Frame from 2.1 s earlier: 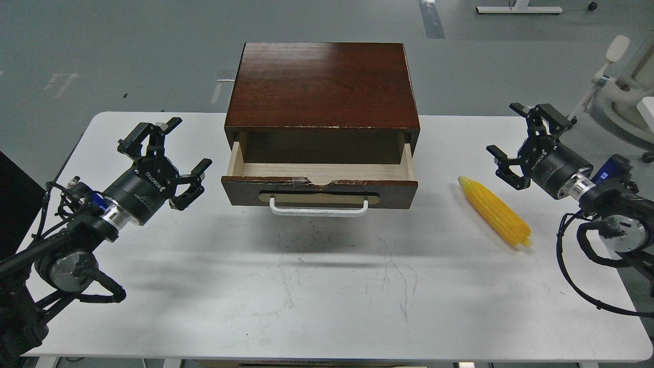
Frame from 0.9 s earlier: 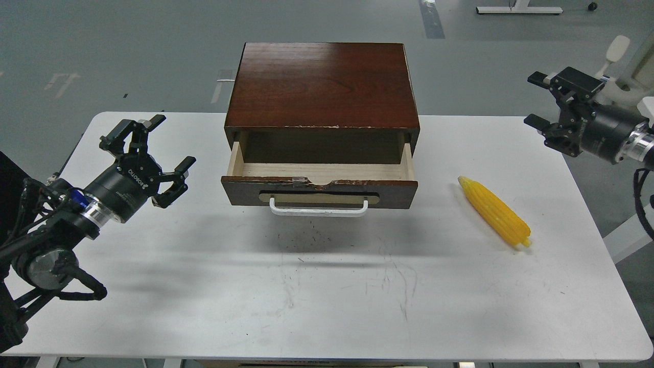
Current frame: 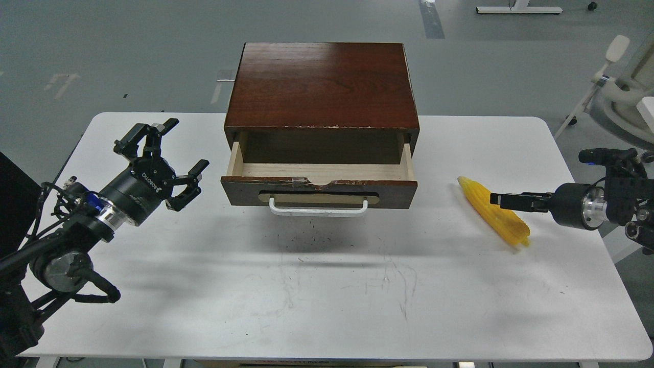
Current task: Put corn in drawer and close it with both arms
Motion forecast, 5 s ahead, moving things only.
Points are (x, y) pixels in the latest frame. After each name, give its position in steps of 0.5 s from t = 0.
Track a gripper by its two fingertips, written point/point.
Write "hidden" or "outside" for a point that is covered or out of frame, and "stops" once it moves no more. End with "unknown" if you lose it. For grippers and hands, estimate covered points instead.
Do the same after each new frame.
yellow corn cob: (495, 212) (495, 212) (461, 183) (399, 129) (336, 75) (319, 130) (314, 148) (329, 164) (332, 171) stops
robot's right gripper: (493, 199)/(523, 199) (484, 214)/(505, 211) (494, 200)/(500, 200) (468, 56)/(478, 53) (341, 98)/(348, 88) (332, 144)/(335, 132) (329, 171)/(337, 136) (320, 153)/(333, 111) outside (507, 69)/(500, 106) (505, 104)/(484, 141)

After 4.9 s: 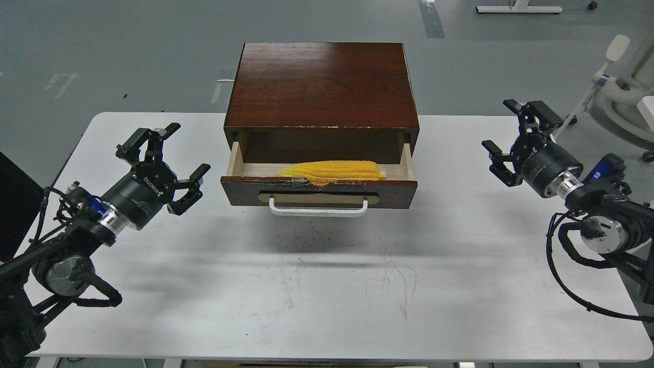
yellow corn cob: (332, 172) (332, 172) (332, 172) (332, 172) (332, 172) (332, 172) (332, 171) (331, 158) (331, 140) hidden hidden
wooden drawer with white handle: (320, 176) (320, 176) (320, 176) (320, 176) (320, 176) (320, 176) (320, 174) (320, 163) (321, 145) (322, 137) (322, 136)
robot's left gripper: (170, 122)/(200, 159) (106, 30)/(133, 78) (305, 164)/(291, 152) (357, 266)/(357, 266) (347, 239)/(347, 239) (335, 225)/(335, 225) (330, 211)/(330, 211) (320, 198)/(320, 198) (308, 180)/(308, 180) (304, 169)/(304, 169) (300, 162)/(300, 162)
robot's right gripper: (506, 103)/(485, 140) (507, 111)/(487, 148) (509, 113)/(488, 150) (510, 122)/(491, 159) (510, 130)/(491, 166) (509, 138)/(491, 174) (509, 140)/(491, 176) (508, 142)/(490, 178) (510, 143)/(492, 179) (517, 147)/(499, 182) (517, 148)/(498, 184)

